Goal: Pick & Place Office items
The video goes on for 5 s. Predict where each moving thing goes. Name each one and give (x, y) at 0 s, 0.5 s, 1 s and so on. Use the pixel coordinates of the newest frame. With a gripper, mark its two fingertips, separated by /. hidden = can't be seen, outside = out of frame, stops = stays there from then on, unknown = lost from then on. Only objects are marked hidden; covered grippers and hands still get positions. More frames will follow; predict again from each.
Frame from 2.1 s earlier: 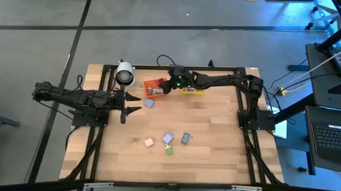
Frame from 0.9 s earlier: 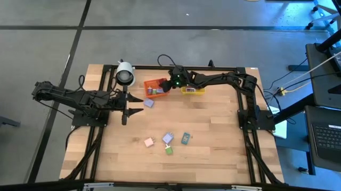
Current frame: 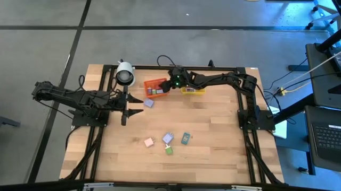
robot's right gripper: (159, 85)/(164, 83) (158, 85)/(163, 83) (166, 83)/(168, 81) (178, 101)/(182, 95) (183, 115)/(186, 107) (184, 125)/(188, 115) (186, 136)/(190, 127) (184, 140)/(188, 131) (185, 143)/(188, 133) (184, 144)/(187, 133) (182, 145)/(186, 134)

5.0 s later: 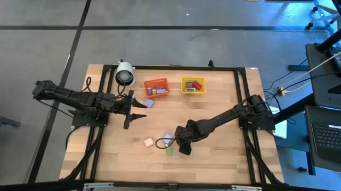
robot's right gripper: (182, 145)/(186, 134) (181, 144)/(185, 135) (183, 142)/(187, 135) (198, 137)/(196, 127) (193, 139)/(187, 131) (193, 144)/(186, 137) (190, 143)/(183, 137) (192, 143)/(185, 137) (191, 143)/(186, 138) (189, 141)/(186, 137) (181, 132)/(179, 128)

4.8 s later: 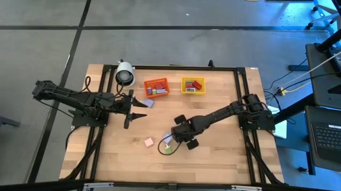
teal battery: hidden hidden hidden hidden hidden (191, 79) hidden hidden (197, 89) (197, 89) hidden
robot's right gripper: (183, 136)/(181, 131) (176, 125)/(176, 120) (168, 107)/(170, 103) (170, 86)/(173, 83) (180, 73)/(184, 71) (188, 77)/(191, 75) (192, 85)/(195, 83) (190, 85)/(195, 82) (189, 86)/(194, 83) (187, 80)/(192, 75) (188, 91)/(191, 85)

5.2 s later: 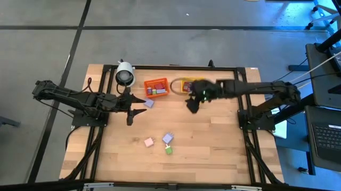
robot's left gripper: (146, 102)/(147, 109) (147, 102)/(147, 108) (147, 105)/(147, 112) (148, 107)/(147, 114) (148, 107)/(148, 114) (149, 112)/(148, 119) (148, 122)/(145, 129) (154, 136)/(151, 142) (164, 136)/(160, 142) (167, 141)/(162, 146) (168, 145)/(163, 150)
robot's right gripper: (185, 101)/(189, 95) (179, 124)/(183, 118) (173, 141)/(178, 136) (171, 150)/(176, 144) (171, 153)/(176, 147) (167, 147)/(172, 142) (180, 126)/(184, 120) (193, 106)/(199, 99) (200, 101)/(207, 94) (205, 89)/(212, 83) (206, 84)/(214, 79)

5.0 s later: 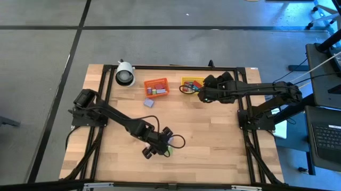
green charger plug: (169, 150) hidden hidden hidden hidden hidden (174, 131) (167, 108) (162, 95) (159, 87) (157, 85)
robot's left gripper: (168, 145)/(163, 150) (171, 147)/(166, 152) (170, 145)/(165, 150) (170, 148)/(165, 153) (170, 149)/(166, 153) (173, 144)/(170, 148) (176, 126)/(175, 131) (170, 102)/(170, 107) (162, 94)/(163, 99) (159, 85)/(160, 89) (157, 84)/(158, 88)
robot's right gripper: (206, 84)/(214, 79) (204, 86)/(211, 80) (201, 90)/(208, 84) (201, 90)/(207, 84) (200, 92)/(206, 85) (200, 89)/(207, 83) (202, 85)/(209, 79) (204, 86)/(210, 80) (188, 98)/(193, 91) (186, 102)/(191, 95) (184, 107)/(188, 99)

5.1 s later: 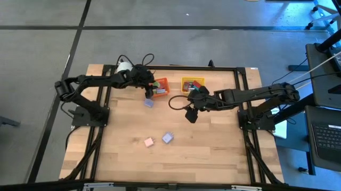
robot's left gripper: (156, 83)/(158, 87) (155, 84)/(157, 88) (155, 84)/(157, 88) (156, 81)/(159, 87) (157, 96)/(158, 102) (150, 115)/(151, 122) (146, 126)/(147, 133) (145, 139)/(147, 146) (146, 137)/(147, 145) stops
robot's right gripper: (184, 107)/(188, 100) (183, 108)/(187, 100) (183, 107)/(187, 100) (184, 103)/(189, 95) (191, 91)/(197, 84) stops

